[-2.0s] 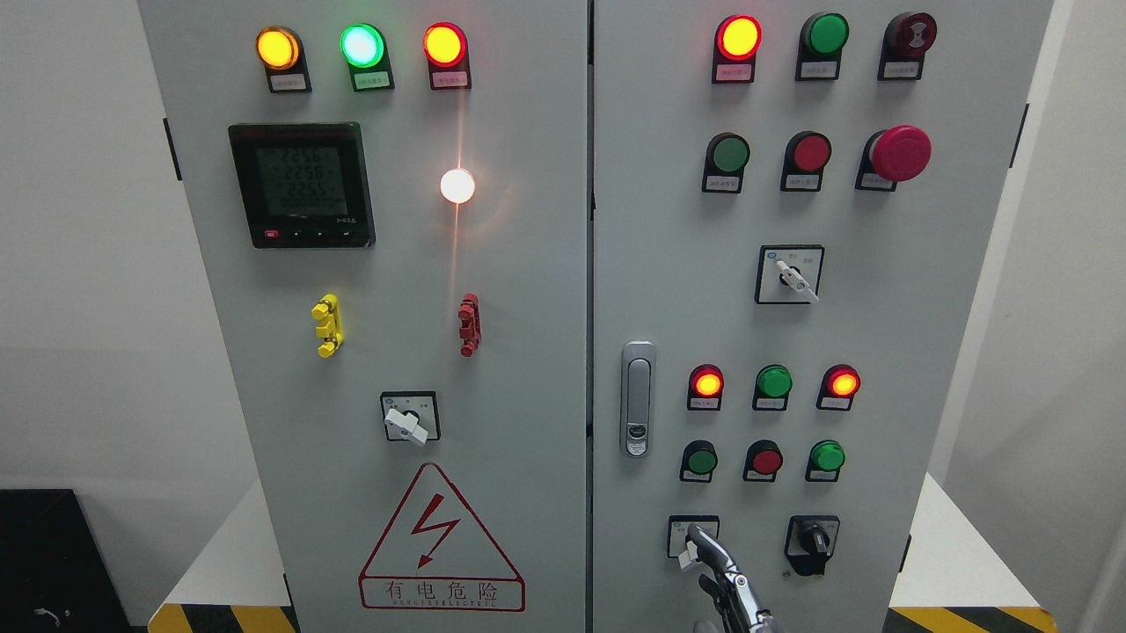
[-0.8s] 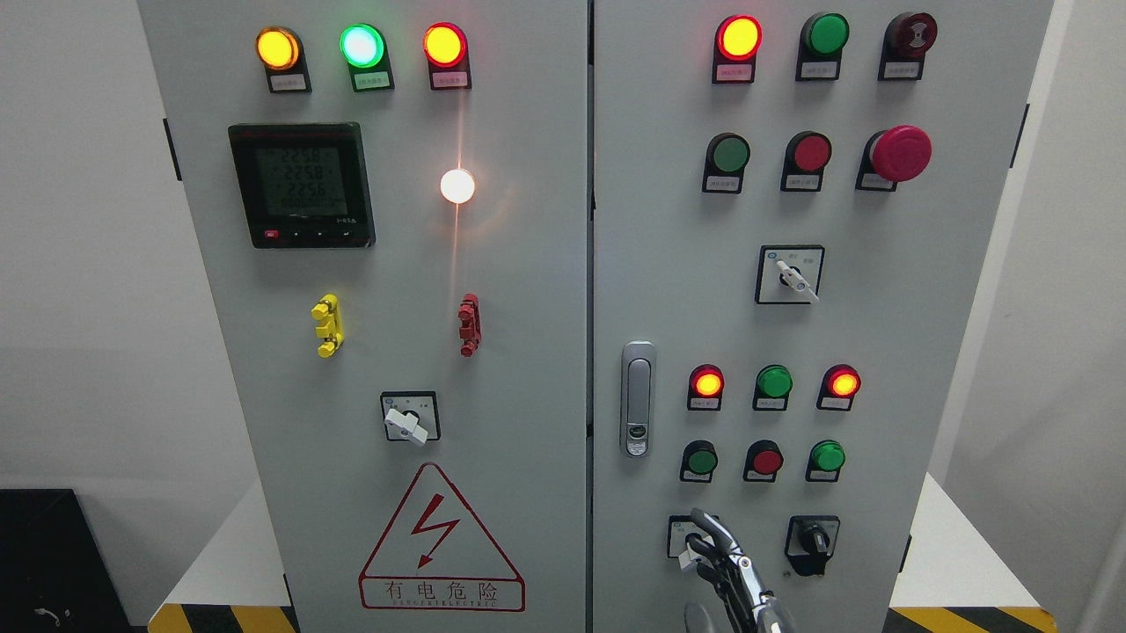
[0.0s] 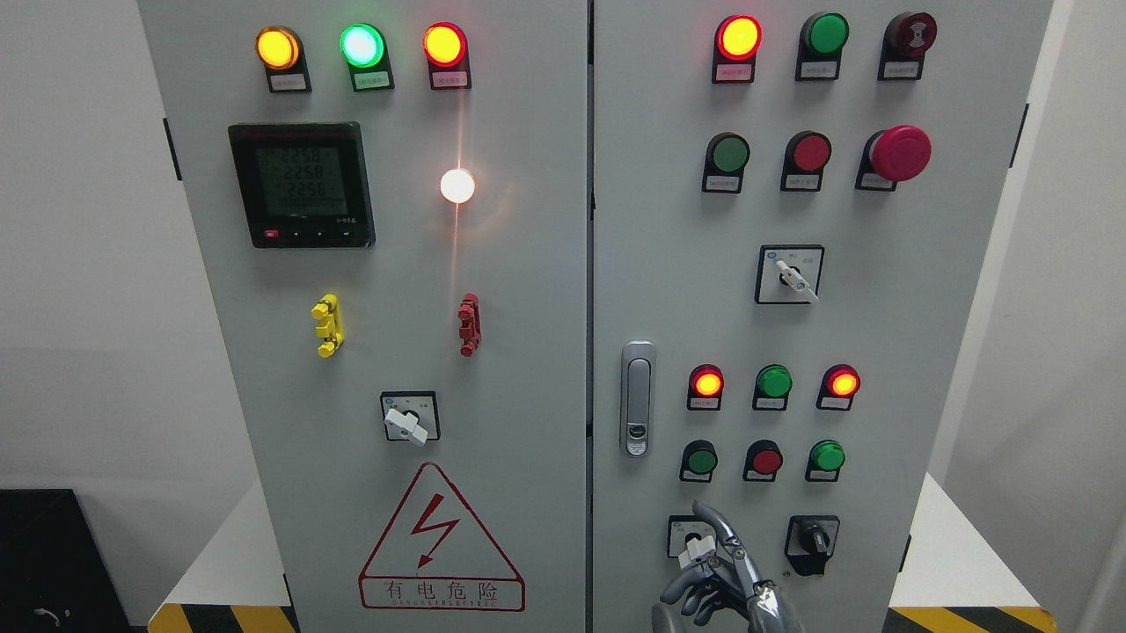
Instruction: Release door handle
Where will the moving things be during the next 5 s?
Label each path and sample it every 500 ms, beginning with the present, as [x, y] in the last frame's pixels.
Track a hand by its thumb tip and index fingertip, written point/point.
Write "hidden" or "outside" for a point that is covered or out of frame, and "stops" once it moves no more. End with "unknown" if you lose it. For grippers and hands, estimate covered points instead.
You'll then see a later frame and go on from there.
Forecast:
grey robot hand: [660, 605]/[695, 505] [643, 585]/[687, 480] [631, 567]/[677, 461] [619, 552]/[665, 445] [612, 538]/[655, 433] [609, 535]/[644, 430] [602, 532]/[637, 429] [595, 532]/[630, 431] stops

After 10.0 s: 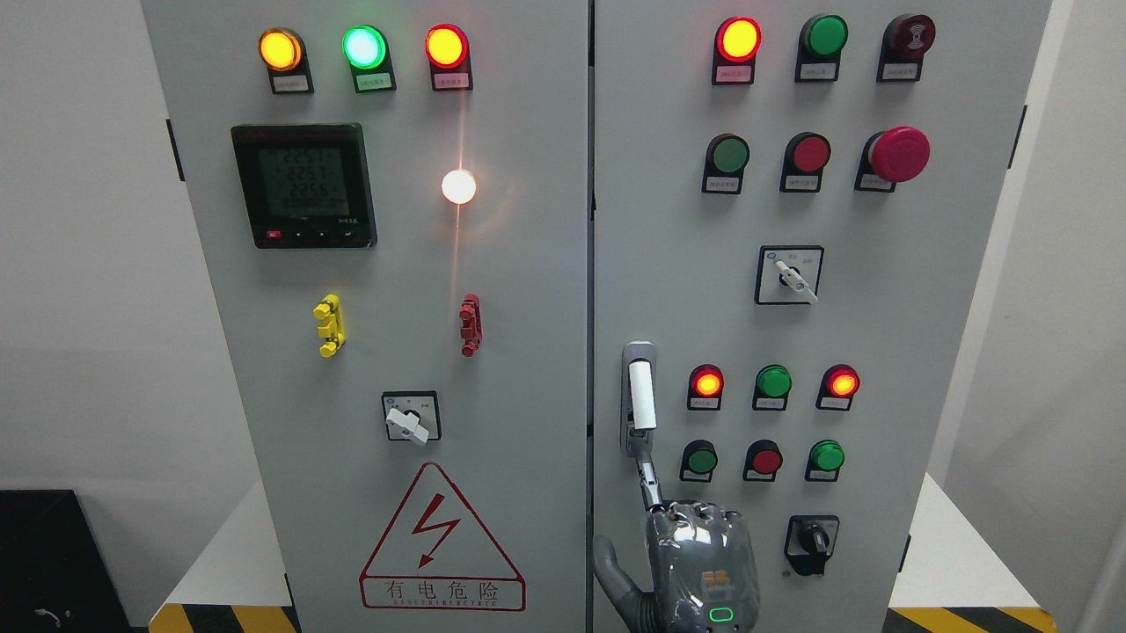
grey robot hand: [600, 538]/[633, 434] [600, 543]/[633, 438] [600, 543]/[633, 438] [598, 543]/[633, 438] [597, 543]/[633, 438] [598, 536]/[636, 434] [599, 530]/[640, 444] [598, 529]/[645, 478] [596, 527]/[650, 512] [593, 520]/[655, 531] [589, 505]/[660, 526]

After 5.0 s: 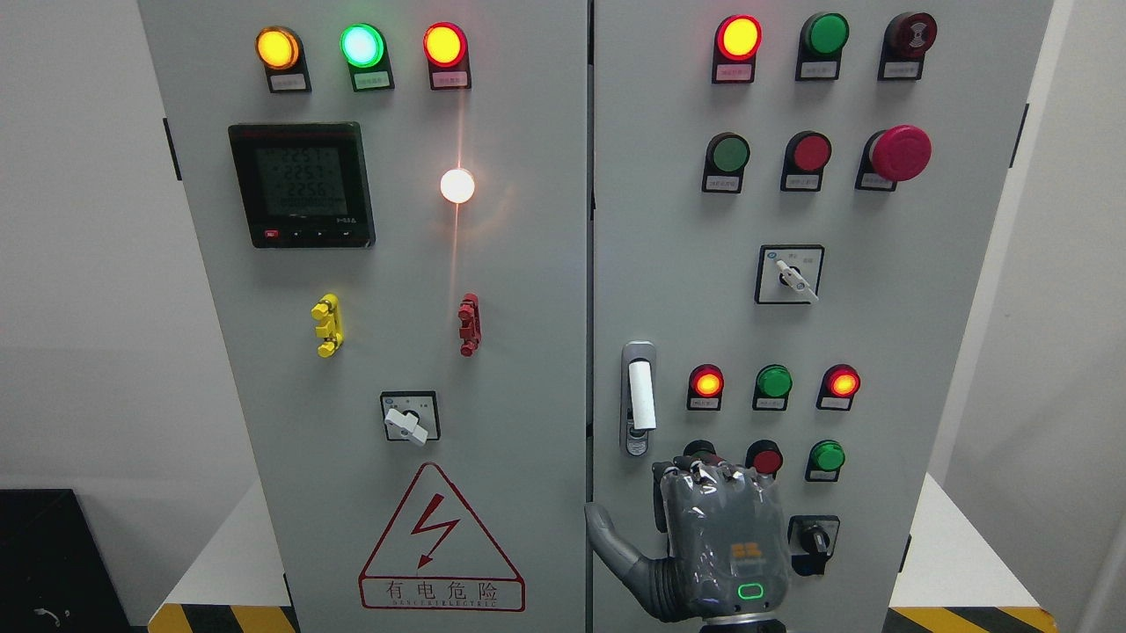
grey robot hand: [589, 505]/[660, 526] [593, 475]/[663, 498] [593, 442]/[663, 466] [600, 434]/[667, 459] [609, 427]/[672, 454] [618, 422]/[677, 451] [622, 420]/[680, 450] [623, 418]/[681, 450] [625, 418]/[682, 450] stops

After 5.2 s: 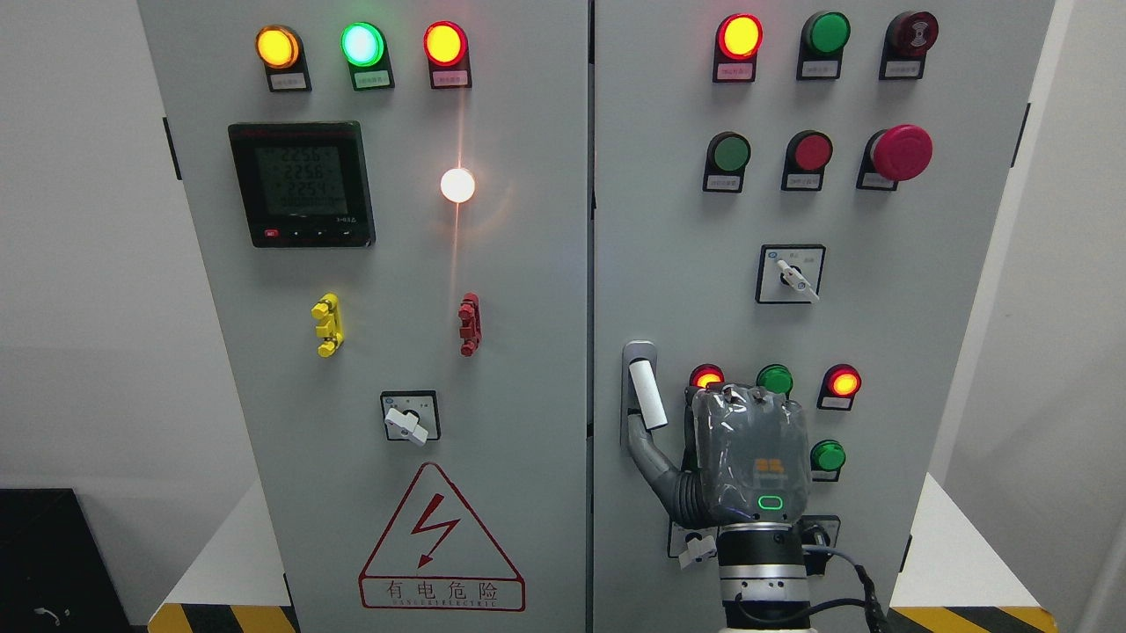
grey robot hand: [633, 415]/[691, 448] [638, 415]/[696, 447] [641, 415]/[699, 447] [643, 414]/[701, 447] [647, 413]/[705, 446] [653, 411]/[709, 445] [657, 410]/[711, 445] [659, 409]/[714, 445] [661, 408]/[716, 445] stops

